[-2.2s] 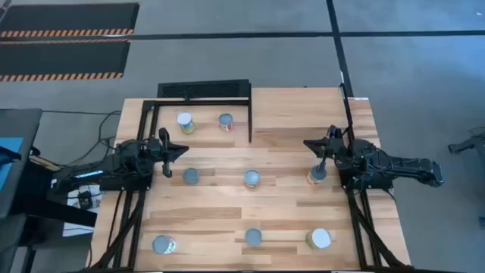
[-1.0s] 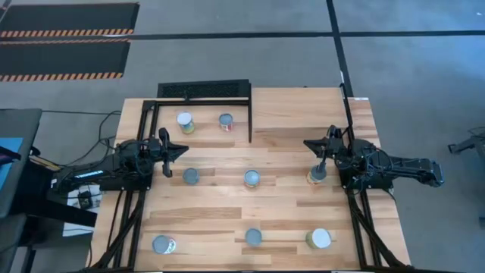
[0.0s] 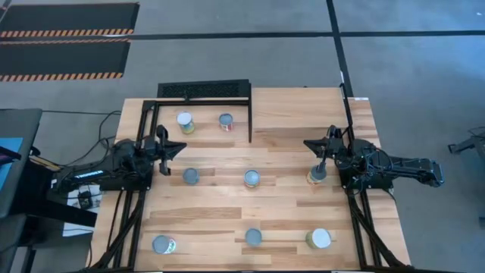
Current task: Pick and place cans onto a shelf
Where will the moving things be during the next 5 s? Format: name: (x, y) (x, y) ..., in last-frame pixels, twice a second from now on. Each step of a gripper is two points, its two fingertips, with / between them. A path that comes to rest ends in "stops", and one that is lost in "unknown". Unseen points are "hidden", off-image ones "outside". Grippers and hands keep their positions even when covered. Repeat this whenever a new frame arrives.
short orange-labelled can: (252, 179) (252, 179) (252, 179) (252, 179) (252, 179) (252, 179) (256, 173) (266, 123) (268, 98) hidden hidden
robot's left gripper: (187, 146)/(187, 146) (197, 147)/(197, 147) (217, 151)/(217, 151) (231, 172)/(231, 172) (250, 178)/(249, 183) (250, 179)/(248, 183) (256, 179)/(256, 180) (269, 123)/(269, 123) (268, 100)/(268, 100) (271, 93)/(271, 93) (271, 93)/(271, 94)

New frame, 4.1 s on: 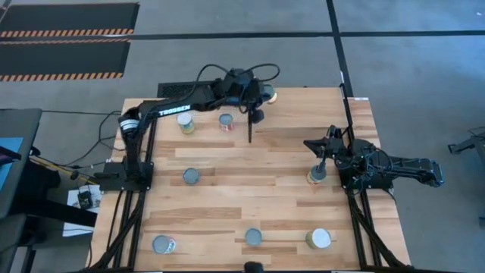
robot's left gripper: (270, 97)/(270, 97) (270, 92)/(270, 92) (270, 92)/(271, 94) (270, 90)/(271, 93) (273, 86)/(273, 89) (281, 102)/(281, 102) (270, 124)/(270, 124) (247, 137)/(247, 137) (239, 143)/(239, 143) stops
robot's right gripper: (303, 143)/(304, 141) (303, 143)/(304, 141) (303, 143)/(304, 141) (303, 143)/(304, 141) (303, 143)/(304, 141) (303, 143)/(304, 141) (303, 143)/(304, 141) (303, 143)/(304, 141) (303, 143)/(304, 141) (305, 142)/(305, 142) (302, 163)/(302, 162)

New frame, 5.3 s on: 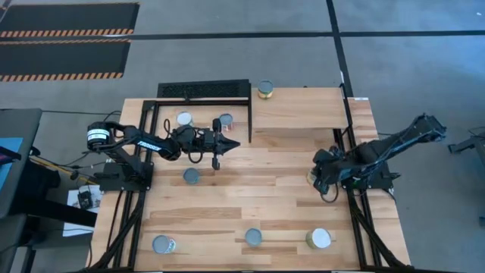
medium yellow-labelled can: (317, 175) hidden hidden hidden hidden (287, 86) stops
robot's right gripper: (311, 175)/(313, 172) (314, 181)/(319, 174) (308, 180)/(309, 179) (287, 146)/(288, 145) (288, 96)/(288, 96) (287, 92)/(288, 90) (288, 93)/(289, 89) (289, 89)/(290, 84) (286, 90)/(286, 89) (283, 130)/(283, 130) (282, 156)/(282, 155)

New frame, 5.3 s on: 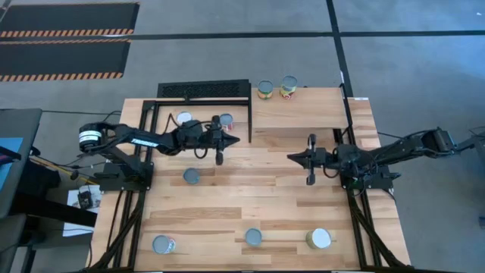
tall yellow and blue can: (186, 123) hidden hidden hidden hidden (221, 155) (235, 163) (253, 171) (257, 172) (258, 171) (260, 167)
robot's left gripper: (240, 140)/(240, 140) (202, 125)/(202, 125) (187, 118)/(191, 124) (187, 118)/(189, 123) (193, 128)/(193, 128) (210, 152)/(210, 152) (234, 162)/(234, 162) (257, 169)/(257, 169) (260, 170)/(260, 170) (258, 177)/(258, 177) (253, 180)/(253, 182)

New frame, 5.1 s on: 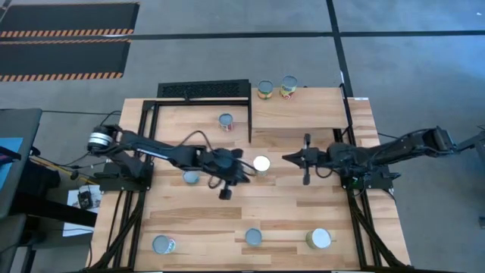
tall yellow and blue can: (261, 166) (261, 166) (261, 166) hidden (290, 131) (305, 105) hidden hidden hidden (310, 88) (310, 88)
robot's left gripper: (250, 181)/(250, 181) (235, 160)/(235, 160) (232, 154)/(232, 154) (232, 148)/(232, 148) (231, 147)/(231, 147) (232, 147)/(232, 147) (232, 147)/(232, 147) (232, 147)/(232, 147) (232, 147)/(232, 147) (232, 149)/(232, 149) (232, 156)/(232, 156)
robot's right gripper: (282, 158)/(282, 158) (269, 170)/(268, 163) (266, 172)/(264, 165) (268, 168)/(268, 167) (282, 148)/(282, 148) (306, 96)/(307, 96) (305, 88)/(305, 88) (304, 88)/(306, 86) (304, 88)/(305, 86) (282, 130)/(282, 130) (281, 160)/(281, 160)

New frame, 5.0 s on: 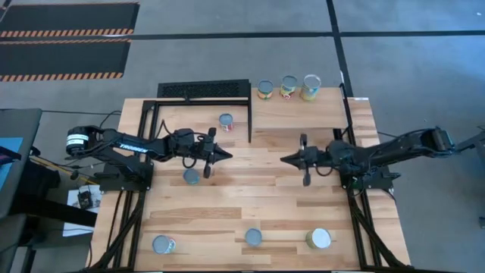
short teal-labelled can: (191, 177) (191, 177) hidden hidden hidden hidden (215, 177) (255, 177) (261, 173) stops
robot's left gripper: (232, 156)/(232, 156) (232, 168)/(232, 168) (208, 174)/(208, 176) (193, 175)/(196, 183) (192, 168)/(195, 177) (194, 175)/(195, 183) (215, 180)/(215, 181) (253, 181)/(253, 181) (260, 177)/(259, 178) stops
robot's right gripper: (281, 160)/(281, 160) (289, 162)/(289, 162) (291, 157)/(291, 156) (291, 156)/(291, 156) (291, 156)/(291, 156) (292, 155)/(292, 155) (292, 155)/(292, 154) (290, 155)/(290, 155) (289, 154)/(289, 153) (288, 153)/(288, 153) (278, 149)/(278, 149)

